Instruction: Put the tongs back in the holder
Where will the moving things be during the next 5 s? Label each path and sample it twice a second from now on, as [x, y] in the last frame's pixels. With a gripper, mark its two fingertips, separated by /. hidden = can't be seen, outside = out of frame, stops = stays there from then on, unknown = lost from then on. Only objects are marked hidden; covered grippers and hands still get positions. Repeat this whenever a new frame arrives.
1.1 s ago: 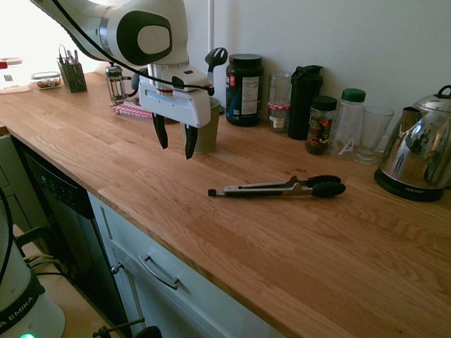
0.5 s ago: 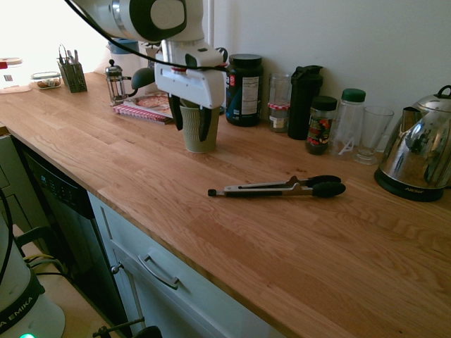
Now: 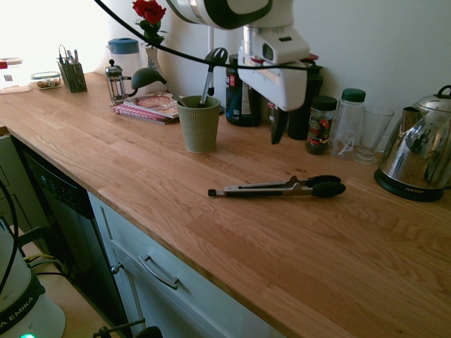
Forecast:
black and silver tongs: [282, 187] [282, 187] [282, 187] [282, 187] [280, 185] [280, 185] [279, 167] [260, 111] [221, 27] [211, 39] [210, 51]
gripper: [281, 144]/[264, 127] [292, 177]/[276, 159] [293, 180]/[278, 160] [293, 184]/[279, 166] [290, 184]/[282, 174] [288, 180]/[288, 179] [288, 172]/[288, 172] [278, 118]/[278, 118] [231, 22]/[231, 22] [213, 32]/[213, 32] [213, 41]/[213, 41]

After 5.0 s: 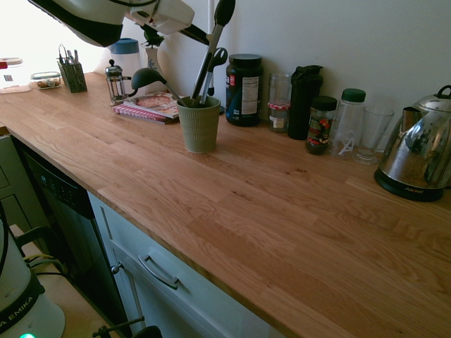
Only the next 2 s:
black and silver tongs: [210, 51] [215, 70] [220, 82] [223, 86] [223, 86]
gripper: [213, 41]/[213, 41] [221, 61]/[221, 61] [218, 76]/[217, 76] [206, 65]/[198, 63] [195, 75]/[176, 71]

